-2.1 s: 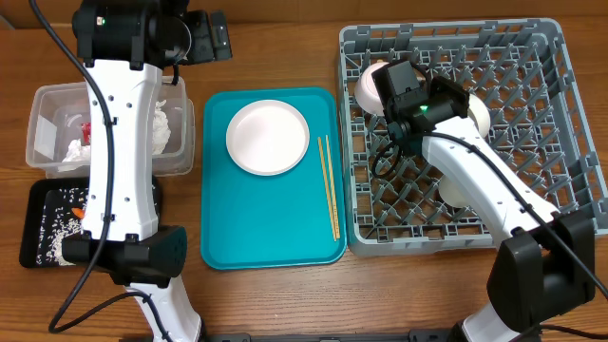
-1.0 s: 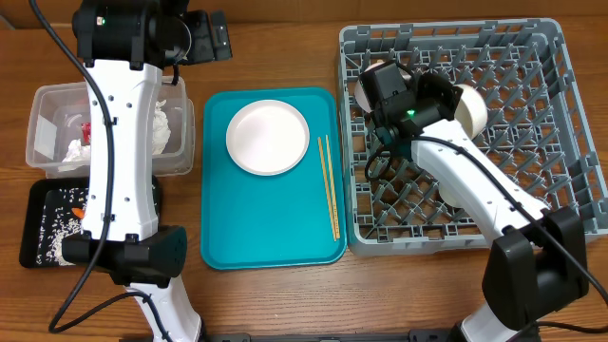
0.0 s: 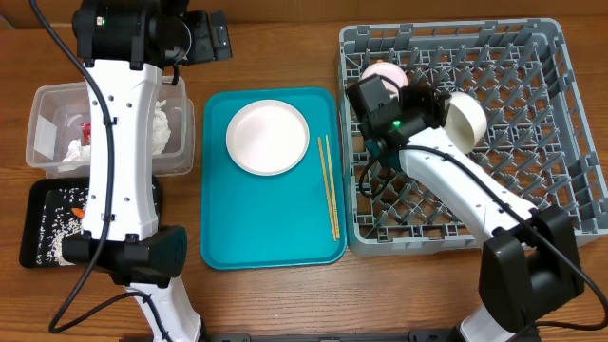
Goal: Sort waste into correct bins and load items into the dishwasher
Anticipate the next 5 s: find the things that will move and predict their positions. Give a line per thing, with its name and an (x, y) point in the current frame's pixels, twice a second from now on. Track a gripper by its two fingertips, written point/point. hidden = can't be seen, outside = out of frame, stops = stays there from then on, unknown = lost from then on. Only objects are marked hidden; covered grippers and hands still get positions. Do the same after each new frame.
white bowl: (464, 122) (466, 122) (463, 122) (459, 123) (450, 120) (437, 128) (421, 147) (418, 151) (418, 151) (417, 152) (412, 154)
robot's right gripper: (449, 102)/(449, 101) (451, 102)/(451, 102) (448, 102)/(448, 102) (443, 104)/(443, 104) (436, 105)/(436, 104) (424, 120)/(426, 94) (385, 131)/(391, 101) (373, 132)/(398, 114) (464, 105)/(464, 105) (432, 133)/(432, 133) (413, 151)/(413, 151)

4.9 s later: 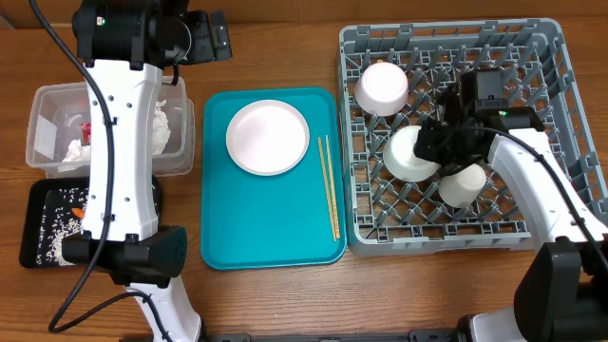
robot's left gripper: (167, 52)/(222, 42) (167, 52)/(222, 42) (167, 52)/(222, 42) (167, 43)/(222, 32) (171, 64)/(225, 53) (171, 71)/(226, 61) stops
robot's right gripper: (415, 149)/(415, 149) (411, 131)/(412, 131) (334, 134)/(348, 131) (278, 146)/(293, 141) (280, 137)/(299, 132) (285, 130)/(306, 125) (300, 119)/(314, 116) (298, 122)/(313, 119) (291, 127)/(305, 123) (289, 127)/(307, 122) (293, 125)/(310, 120)

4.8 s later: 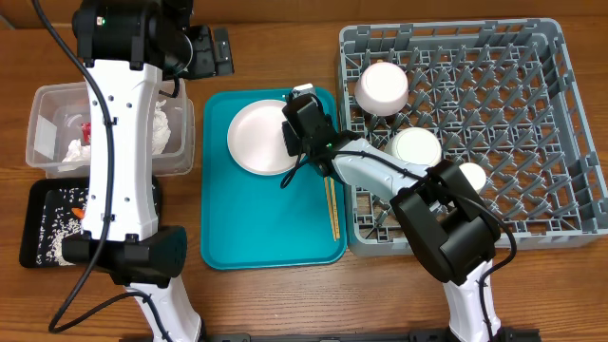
pale pink plate: (268, 137) (268, 137) (266, 138) (263, 138) (262, 138) (262, 138) (262, 138) (262, 140) (262, 141) (268, 128) (329, 84)
robot's right gripper: (291, 126)/(309, 121) (294, 127)/(312, 122) (289, 133)/(308, 127) (289, 128)/(307, 123) (292, 129)/(305, 125) (295, 132)/(306, 129) (300, 130)/(303, 130) (303, 131)/(303, 131) (301, 129)/(301, 129) (301, 113)/(301, 113) (379, 63)/(379, 63)

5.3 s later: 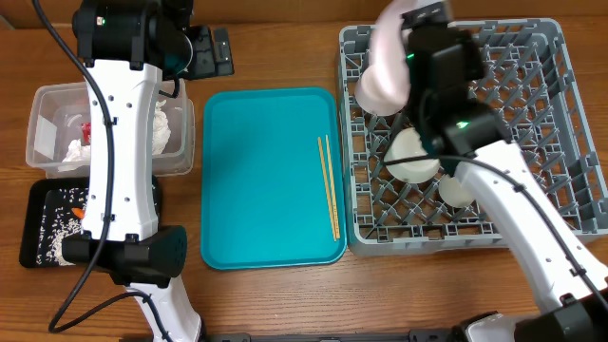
pale pink plate: (391, 52) (466, 59) (472, 65) (474, 69) (473, 81) stops
robot's right gripper: (461, 36)/(461, 36) (545, 36)/(545, 36) (504, 45)/(504, 45) (495, 28)/(495, 28) (482, 40)/(504, 27) (471, 28)/(503, 17) (383, 62)/(412, 53) (282, 146)/(300, 140) (275, 174)/(292, 169) (304, 184)/(323, 179) (311, 189)/(329, 184)

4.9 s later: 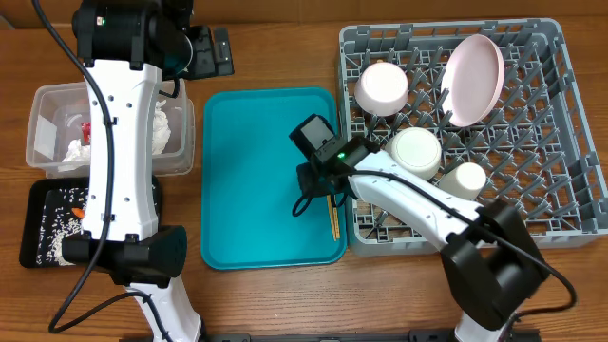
wooden chopstick: (327, 189) (327, 189) (324, 190) (322, 190) (316, 191) (311, 191) (307, 190) (302, 183) (329, 175) stops
robot's right gripper: (309, 185)/(327, 180) (307, 171)/(323, 167) (310, 175)/(330, 172) (302, 185)/(325, 184) (299, 186)/(316, 185) (304, 183)/(314, 182) (308, 183)/(310, 182) (303, 173)/(303, 173) (313, 132)/(313, 132) (299, 140)/(320, 138) (289, 169)/(314, 165)

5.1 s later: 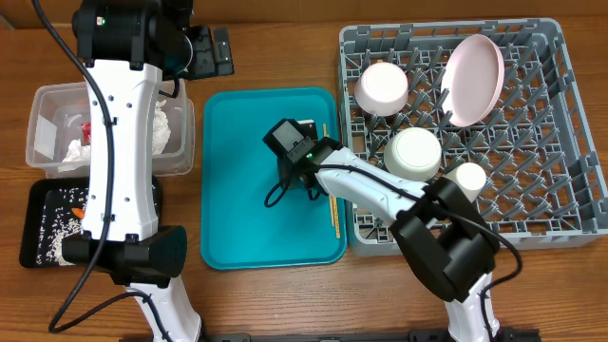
wooden chopstick: (329, 175) (329, 175) (329, 175) (329, 175) (329, 175) (329, 175) (323, 175) (302, 176) stops
robot's right gripper: (292, 172)/(318, 168) (297, 171)/(324, 169) (299, 171)/(327, 168) (307, 170)/(335, 166) (302, 171)/(330, 167) (305, 166)/(334, 163) (302, 167)/(331, 166) (300, 173)/(330, 172) (283, 155)/(325, 152) (277, 163)/(303, 161) (287, 161)/(308, 159)

